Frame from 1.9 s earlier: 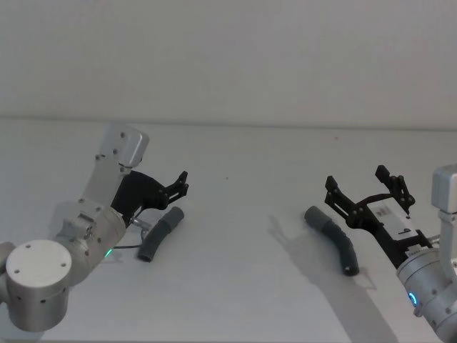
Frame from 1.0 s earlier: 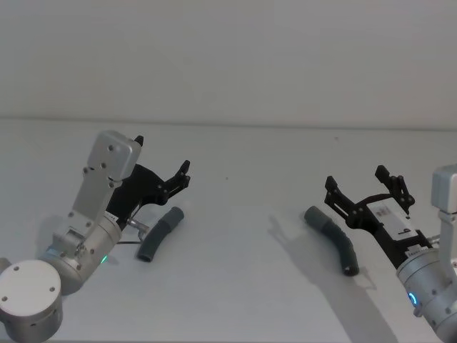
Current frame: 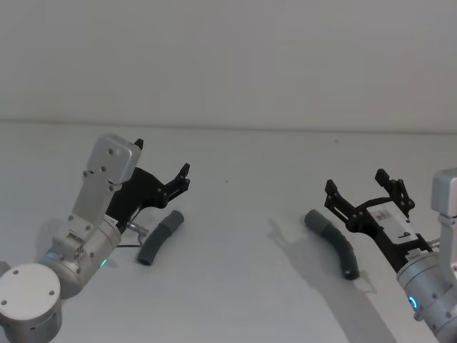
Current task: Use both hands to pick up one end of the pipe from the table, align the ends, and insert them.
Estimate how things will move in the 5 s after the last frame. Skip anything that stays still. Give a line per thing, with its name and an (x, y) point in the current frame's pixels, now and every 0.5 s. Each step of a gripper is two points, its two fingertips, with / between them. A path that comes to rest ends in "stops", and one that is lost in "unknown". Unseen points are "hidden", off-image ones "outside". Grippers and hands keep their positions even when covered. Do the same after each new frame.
gray hose with white connector: (162, 234) (162, 234) (162, 234) (162, 234) (162, 234) (162, 234) (162, 234) (162, 234) (163, 232) (161, 225) (161, 225)
robot's left gripper: (141, 139)/(185, 164) (140, 139)/(185, 164) (138, 154)/(181, 179) (134, 176)/(173, 202) (141, 188)/(177, 213) (145, 195)/(179, 221) (149, 199)/(182, 225) (150, 202)/(183, 227) (156, 207)/(181, 226) (162, 212)/(173, 221) (162, 212)/(174, 221)

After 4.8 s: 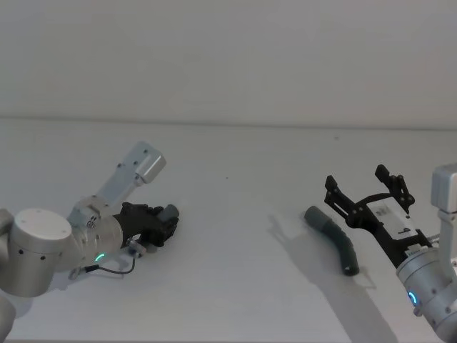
robot's right gripper: (332, 186)/(379, 174) (317, 183)/(364, 166) (315, 196)/(357, 175) (322, 212)/(363, 191) (322, 224)/(361, 204) (319, 233)/(356, 212) (314, 238)/(351, 219) (310, 245)/(345, 224) (310, 250)/(343, 228) (311, 252)/(341, 231) (319, 247)/(334, 237)

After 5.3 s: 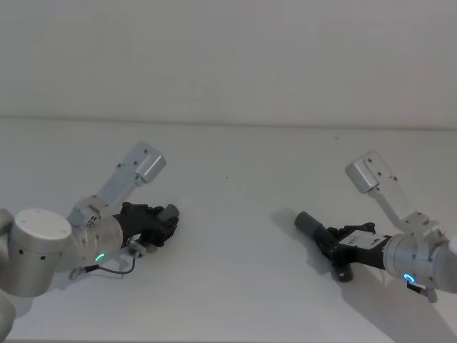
gray hose with white connector: (161, 225) (161, 225) (163, 207) (171, 179) (179, 177) (183, 182) (185, 188) (184, 194) (185, 197) (188, 199) (193, 199)
gray corrugated hose: (327, 243) (327, 243) (320, 228) (308, 202) (299, 199) (287, 209) (291, 226) (299, 227) (304, 225) (303, 223) (301, 221)
robot's left gripper: (162, 212)/(174, 221) (162, 212)/(174, 221) (167, 191)/(179, 201) (180, 162)/(190, 174) (194, 160)/(202, 174) (200, 166)/(205, 182) (203, 174)/(207, 191) (205, 182)/(206, 200) (206, 185)/(207, 204) (210, 187)/(211, 205) (214, 186)/(214, 205)
robot's right gripper: (322, 245)/(331, 239) (322, 245)/(331, 239) (314, 229)/(323, 222) (303, 203)/(312, 195) (291, 200)/(298, 189) (282, 214)/(287, 201) (287, 230)/(289, 215) (296, 231)/(298, 217) (299, 228)/(302, 214) (298, 226)/(300, 212) (295, 224)/(298, 210)

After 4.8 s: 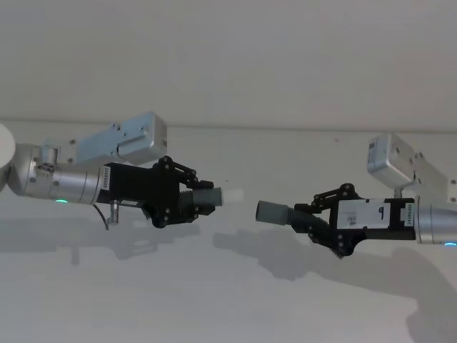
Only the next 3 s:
gray hose with white connector: (191, 199) (194, 199) (195, 198) (198, 197) (200, 196) (205, 199) (211, 207)
gray corrugated hose: (302, 222) (300, 219) (296, 214) (294, 210) (292, 205) (292, 205) (293, 209)
robot's left gripper: (213, 186)/(213, 205) (215, 187)/(215, 205) (215, 186)/(216, 205) (216, 185)/(217, 204) (217, 186)/(218, 205) (227, 189)/(228, 207) (233, 199)/(233, 217)
robot's right gripper: (296, 225)/(299, 211) (295, 223)/(297, 209) (291, 217)/(293, 204) (288, 213)/(290, 200) stops

